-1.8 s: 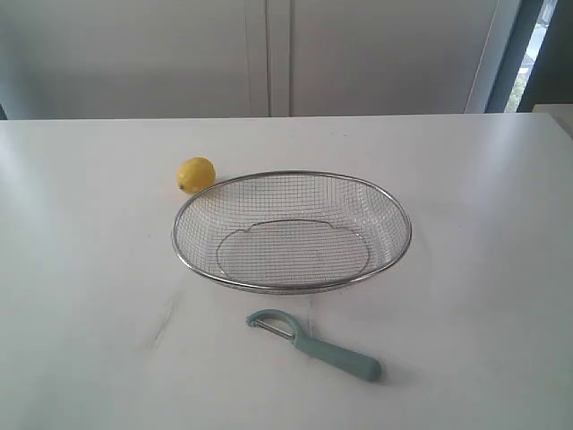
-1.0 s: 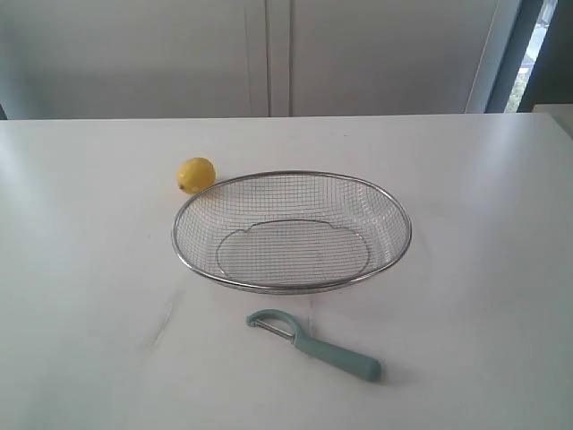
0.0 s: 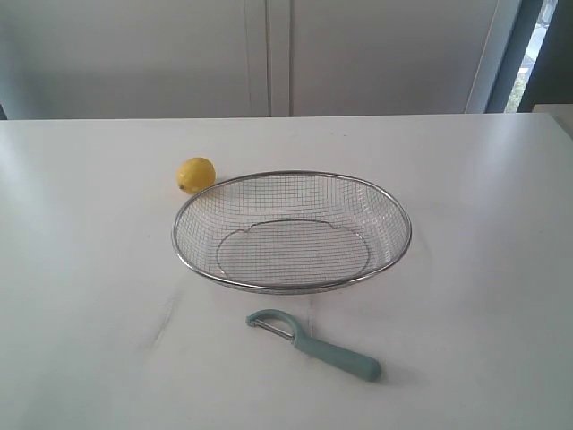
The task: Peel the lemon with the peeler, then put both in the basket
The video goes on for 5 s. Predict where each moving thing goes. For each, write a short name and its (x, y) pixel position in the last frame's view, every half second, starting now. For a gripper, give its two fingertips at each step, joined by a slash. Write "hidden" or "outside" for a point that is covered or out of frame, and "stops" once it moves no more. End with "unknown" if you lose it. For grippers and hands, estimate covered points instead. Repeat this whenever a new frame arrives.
robot's right gripper: outside outside outside outside outside outside outside (535, 238)/(535, 238) (469, 257)/(469, 257) (329, 283)/(329, 282) (299, 332)/(299, 331)

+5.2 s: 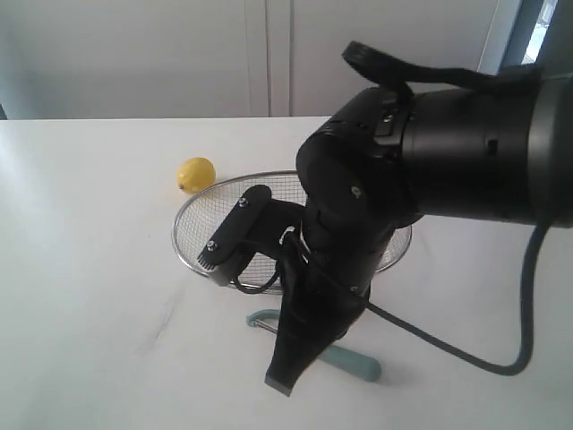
teal peeler: (314, 346) (314, 346) (314, 346) (314, 346) (314, 346) (314, 346) (314, 346) (316, 351) (327, 321) (358, 290) (397, 279)
robot's right gripper: (310, 331)/(310, 331) (310, 354)/(315, 339) (312, 372)/(323, 333) (319, 379)/(336, 326) (313, 381)/(326, 327) (323, 376)/(336, 324) (327, 388)/(339, 336) (340, 385)/(346, 360) (348, 354)/(357, 328) (398, 349)/(409, 318) (432, 339)/(444, 307)

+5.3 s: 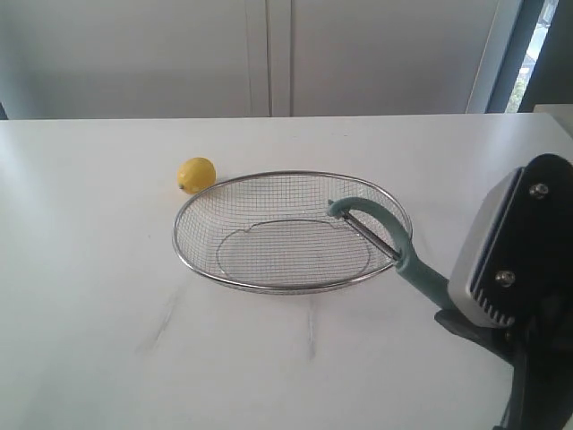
teal peeler: (420, 272) (425, 268) (425, 266) (403, 263) (376, 260) (360, 258) (360, 257) (360, 256) (358, 256) stops
robot's left gripper: outside outside outside outside outside outside outside (36, 222)/(39, 223) (108, 161)/(111, 161) (178, 139)/(180, 140) (163, 136)/(205, 156)
robot's right gripper: (444, 323)/(459, 290) (447, 318)/(463, 286) (445, 316)/(461, 284) (453, 303)/(472, 276) (376, 315)/(392, 292) (382, 311)/(398, 290) (381, 310)/(398, 289) (381, 310)/(398, 289) (381, 310)/(398, 289) (377, 311)/(394, 290) (376, 307)/(393, 287)

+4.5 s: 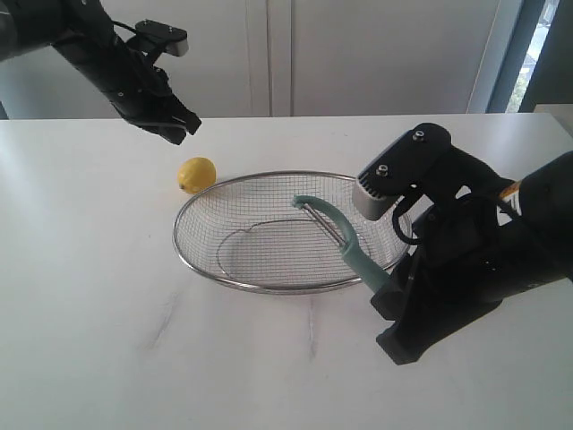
yellow lemon: (196, 176) (196, 176) (196, 176) (196, 176) (196, 176) hidden (87, 76) (64, 167) (90, 229) (138, 230) (164, 231)
teal peeler: (356, 256) (355, 254) (353, 248) (353, 247) (353, 246) (353, 246) (353, 247) (345, 213) (334, 220) (309, 259) (301, 263)
robot's left gripper: (178, 139)/(180, 140) (163, 136)/(205, 156) (163, 140)/(210, 166) (169, 160)/(215, 183) (178, 172)/(221, 191) (178, 158)/(207, 176) (119, 87)/(156, 106) (34, 180)/(77, 215) (92, 210)/(135, 241) (143, 209)/(181, 254) (165, 194)/(202, 248)
robot's right gripper: (377, 311)/(394, 290) (376, 307)/(393, 287) (373, 301)/(390, 280) (372, 300)/(390, 279) (372, 299)/(389, 279) (372, 299)/(389, 279) (372, 300)/(389, 280) (353, 281)/(373, 265) (339, 262)/(359, 248) (312, 302)/(332, 287) (305, 304)/(325, 289)

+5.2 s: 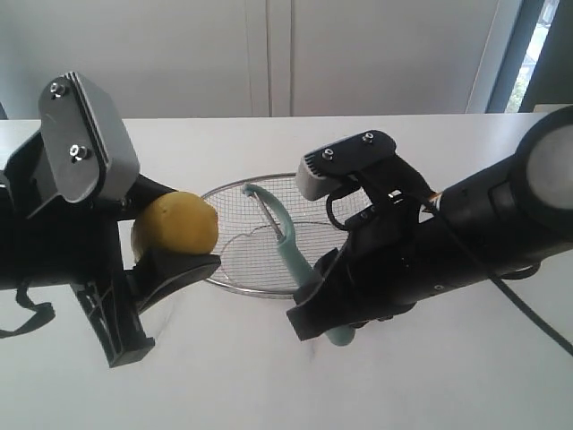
teal peeler: (298, 264) (246, 306) (237, 305) (235, 287) (237, 275) (238, 268) (240, 255) (251, 247) (276, 274) (300, 300) (259, 307)
robot's right gripper: (298, 306)/(319, 292) (240, 347)/(263, 339) (225, 345)/(249, 339) (223, 327)/(247, 320) (223, 313)/(247, 306) (225, 311)/(249, 304) (227, 308)/(252, 299) (243, 273)/(268, 263) (359, 265)/(385, 255) (325, 339)/(349, 333) (241, 345)/(264, 339)

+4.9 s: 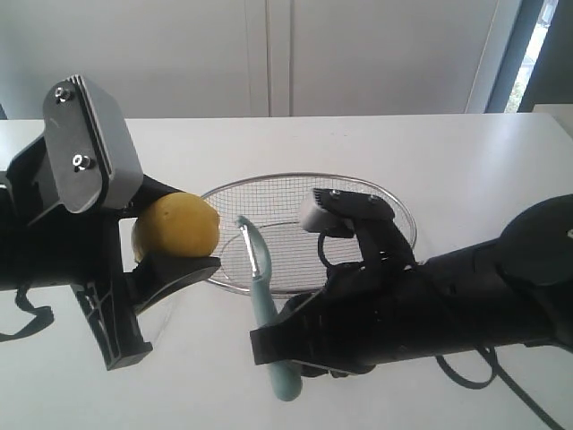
yellow lemon: (176, 231) (176, 231) (176, 231) (175, 229) (175, 227) (168, 225) (161, 223) stops
teal peeler: (267, 307) (227, 304) (226, 301) (229, 291) (233, 281) (237, 275) (251, 275) (280, 277) (308, 279) (285, 281) (228, 283)
robot's left gripper: (183, 201)/(216, 265) (183, 201)/(216, 265) (183, 201)/(216, 265) (183, 201)/(216, 265) (182, 198)/(216, 261) (182, 198)/(216, 261) (167, 188)/(203, 252) stops
robot's right gripper: (257, 347)/(280, 342) (212, 344)/(236, 338) (209, 342)/(232, 335) (214, 334)/(237, 326) (219, 322)/(242, 313) (228, 320)/(251, 312) (232, 312)/(255, 304) (252, 249)/(277, 238) (340, 286)/(365, 279) (243, 340)/(269, 333) (206, 319)/(233, 313)

